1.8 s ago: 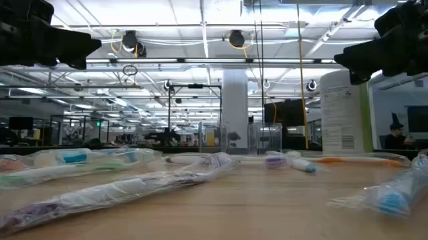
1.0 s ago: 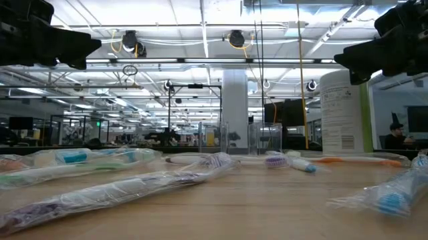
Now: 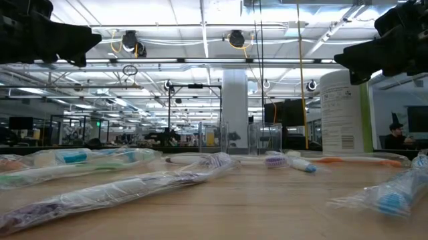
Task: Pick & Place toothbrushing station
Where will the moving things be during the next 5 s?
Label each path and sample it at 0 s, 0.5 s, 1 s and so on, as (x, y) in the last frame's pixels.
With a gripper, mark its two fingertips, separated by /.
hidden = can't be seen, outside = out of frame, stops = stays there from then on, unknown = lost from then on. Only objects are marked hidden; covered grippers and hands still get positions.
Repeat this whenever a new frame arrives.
wrapped blue toothbrush: (107, 153) (107, 153) (107, 153) (107, 153) (107, 153) (107, 153) (107, 153) (106, 150) (123, 115) (161, 76) (185, 90)
robot's left gripper: (101, 37)/(91, 31) (102, 35)/(92, 27) (112, 87)/(115, 84) (114, 107)/(120, 104) (116, 118)/(123, 116) (111, 142)/(119, 142) (111, 154)/(119, 154) (114, 154)/(115, 154) (144, 114)/(144, 113) (171, 28)/(171, 27) (207, 35)/(207, 34)
robot's right gripper: (345, 66)/(338, 72) (345, 66)/(338, 71) (343, 50)/(335, 54) (328, 34)/(327, 39) (286, 52)/(287, 57) (256, 70)/(258, 72) (255, 68)/(258, 70) stops

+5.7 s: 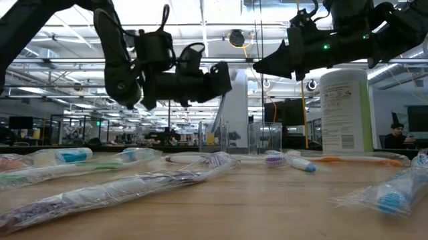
wrapped blue toothbrush: (219, 109) (217, 120) (219, 127) stops
robot's left gripper: (230, 88)/(230, 88) (225, 103)/(228, 103) (214, 95)/(225, 98) (200, 67)/(208, 65) (174, 77)/(179, 78) (172, 79)/(177, 80) (173, 80)/(177, 80) (173, 80)/(177, 81) (176, 79)/(181, 79) stops
robot's right gripper: (255, 66)/(257, 69) (255, 68)/(258, 71) (255, 68)/(258, 71) (257, 75)/(259, 77) (262, 57)/(259, 63) (269, 5)/(263, 15) (361, 13)/(344, 30) outside outside outside outside

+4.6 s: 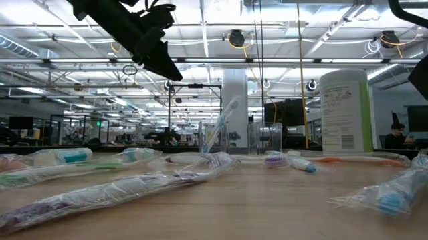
small blue mouthwash bottle: hidden hidden hidden (245, 60) (241, 83) (237, 106) (233, 129) (237, 135) stops
robot's left gripper: (178, 79)/(182, 79) (177, 80)/(181, 80) (180, 77)/(184, 76) (180, 77)/(184, 76) (178, 78)/(182, 78) (178, 79)/(181, 79) (178, 79)/(181, 79) (178, 79)/(181, 79) (178, 79)/(181, 79) (177, 80)/(182, 78) (183, 75)/(187, 72)
robot's right gripper: outside outside (397, 71)/(384, 85) (232, 39)/(234, 40) (225, 80)/(230, 79) (233, 101)/(239, 100) (231, 113)/(237, 114) (229, 114)/(239, 115) (227, 105)/(237, 104) (232, 78)/(240, 78) (300, 118)/(304, 117)

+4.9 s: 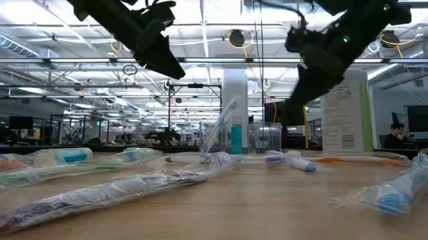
wrapped orange toothbrush: (348, 159) (348, 159) (350, 159) (335, 136) (321, 113) (299, 106) (275, 103) (260, 104) (258, 112) (257, 119) (255, 124)
robot's left gripper: (181, 77)/(185, 75) (185, 73)/(189, 68) (185, 73)/(189, 68) (185, 73)/(189, 68) (185, 73)/(189, 68) (187, 70)/(191, 65) (187, 70)/(191, 65) (187, 70)/(191, 66) (187, 70)/(191, 66) (171, 86)/(174, 81) (129, 103)/(119, 97)
robot's right gripper: (291, 110)/(295, 110) (309, 148)/(315, 147) (312, 156)/(316, 155) (315, 157)/(315, 156) (294, 101)/(294, 101) (260, 28)/(260, 29) (254, 70)/(254, 70) (252, 93)/(253, 93) (248, 92)/(254, 94) (242, 62)/(244, 67) (245, 50)/(247, 55)

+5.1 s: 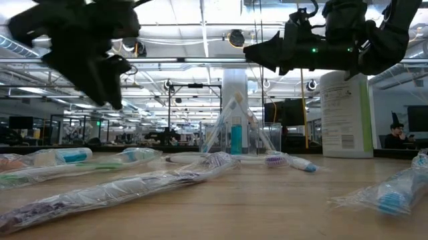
wrapped red-orange toothbrush: (19, 162) (17, 162) (17, 164) (27, 163) (50, 148) (129, 77) (176, 32) (198, 51) (210, 83) (214, 102) (215, 115)
wrapped green toothbrush: (76, 169) (76, 169) (76, 169) (81, 169) (87, 169) (99, 169) stops
robot's left gripper: (115, 111)/(97, 108) (68, 158)/(27, 163) (56, 169)/(12, 172) (51, 169)/(24, 171) (82, 162)/(81, 162) (170, 69)/(170, 69) outside (196, 37)/(197, 36) (211, 63)/(211, 63) (216, 81)/(217, 80) (211, 99)/(214, 98)

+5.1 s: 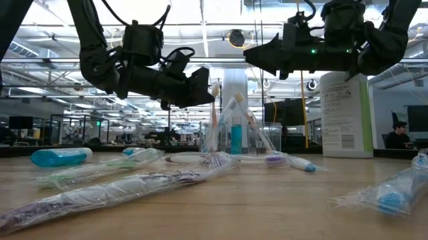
small blue mouthwash bottle: (135, 153) (135, 153) (135, 153) (135, 153) (135, 153) (135, 153) (132, 153) (144, 127) (185, 51) (208, 24) (221, 26)
robot's left gripper: (211, 100)/(214, 99) (206, 98)/(215, 96) (183, 84)/(191, 83) (160, 107)/(154, 112) (155, 121)/(137, 127) (151, 152)/(128, 157) (146, 158)/(130, 162) (159, 135)/(150, 138) (201, 9)/(196, 6) outside outside
robot's right gripper: (245, 54)/(247, 59) (245, 54)/(247, 59) (245, 56)/(247, 62) (245, 57)/(247, 62) (245, 57)/(247, 63) (245, 58)/(247, 64) (245, 60)/(247, 65) (245, 59)/(247, 65) (245, 52)/(244, 58) (237, 21)/(233, 34) (229, 18)/(227, 30)

